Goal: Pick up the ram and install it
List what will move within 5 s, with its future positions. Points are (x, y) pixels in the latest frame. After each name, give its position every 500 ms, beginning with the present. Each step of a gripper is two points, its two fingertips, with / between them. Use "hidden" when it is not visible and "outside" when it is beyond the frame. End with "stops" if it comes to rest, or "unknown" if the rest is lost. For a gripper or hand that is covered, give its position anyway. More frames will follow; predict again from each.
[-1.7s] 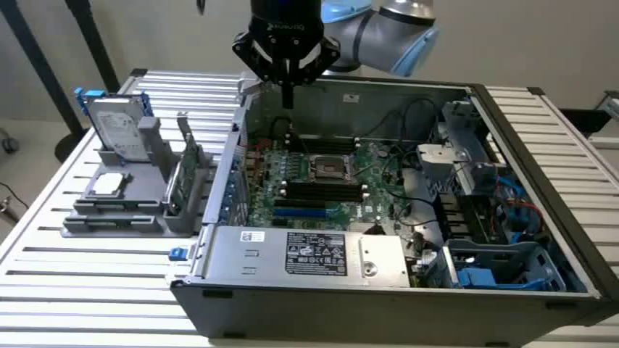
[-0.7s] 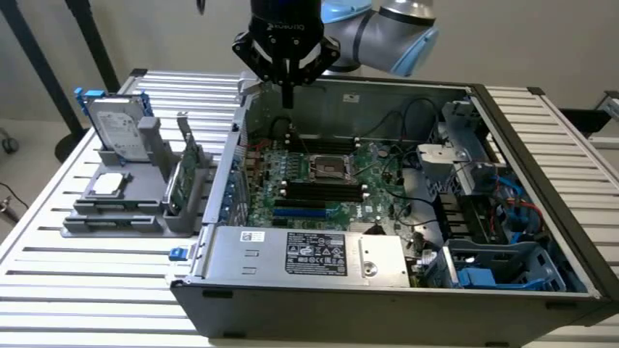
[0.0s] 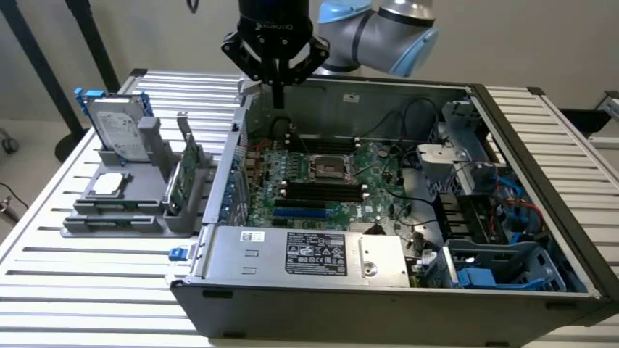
gripper: (280, 105)/(280, 104) (264, 104)/(263, 104) (247, 104)/(247, 104) (231, 105)/(230, 105) (215, 107)/(214, 107) (199, 110)/(198, 110) (183, 114)/(182, 113) (166, 116)/(166, 116) (150, 119)/(150, 119) (135, 122)/(134, 122) (119, 124)/(118, 124)

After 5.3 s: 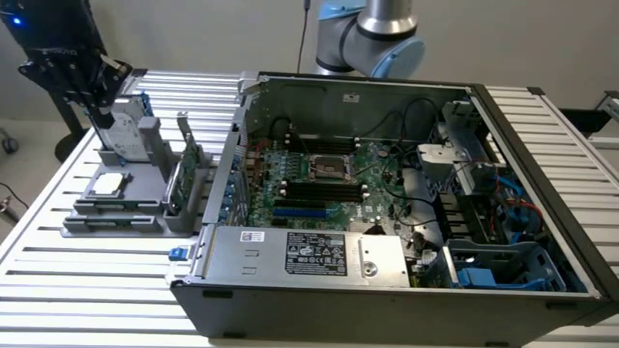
gripper: (109, 125)/(108, 125) (94, 128)/(93, 128) (84, 130)/(83, 130) (78, 132)/(78, 132) (76, 135)/(76, 135) (77, 135)/(76, 135) (77, 136)/(76, 136) stops

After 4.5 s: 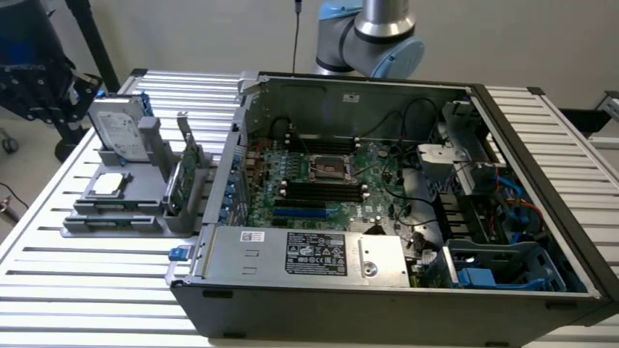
gripper: (77, 141)/(77, 141) (77, 141)/(77, 141) (77, 143)/(76, 143) (77, 144)/(77, 144) (78, 145)/(78, 145) (79, 146)/(78, 146) (79, 148)/(79, 148) (80, 149)/(80, 149) stops

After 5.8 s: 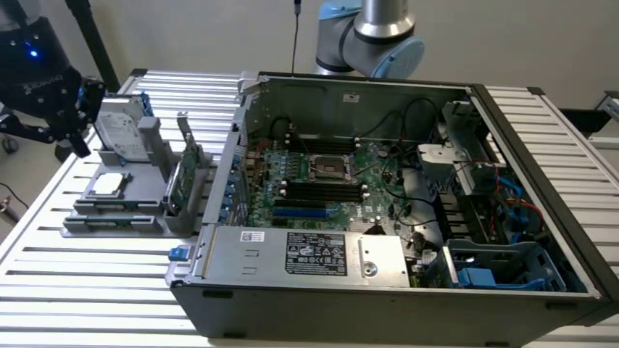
gripper: (84, 154)/(84, 154) (85, 155)/(85, 156) (87, 157)/(86, 157) (88, 158)/(87, 158) (89, 159)/(88, 159) (88, 161)/(87, 161) (82, 162)/(81, 162) (81, 163)/(81, 163) (82, 163)/(82, 164) (81, 166)/(81, 166) (81, 168)/(80, 168)

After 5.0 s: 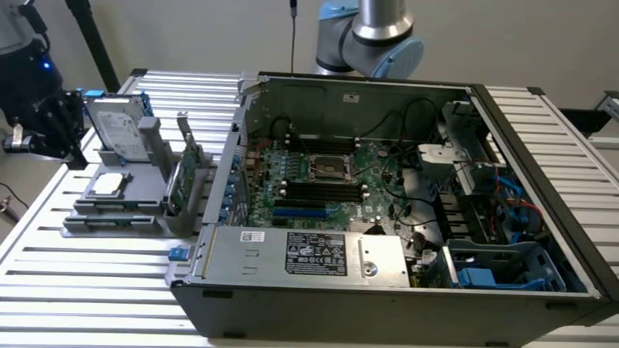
gripper: (81, 168)/(80, 168) (81, 169)/(80, 169) (80, 169)/(80, 169) (79, 171)/(79, 171) (78, 175)/(78, 175) (82, 178)/(82, 178) (87, 183)/(87, 183) (96, 184)/(91, 191) (100, 183)/(91, 199) (104, 186)/(93, 205) (106, 190)/(95, 209)

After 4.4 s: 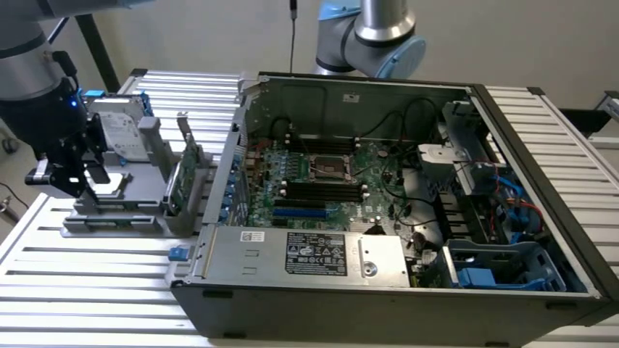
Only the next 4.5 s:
gripper: (103, 185)/(92, 204) (106, 189)/(95, 208) (108, 193)/(98, 212) (110, 197)/(100, 216) (112, 200)/(102, 220) (114, 204)/(105, 223) (115, 208)/(106, 228) (115, 212)/(106, 232) stops

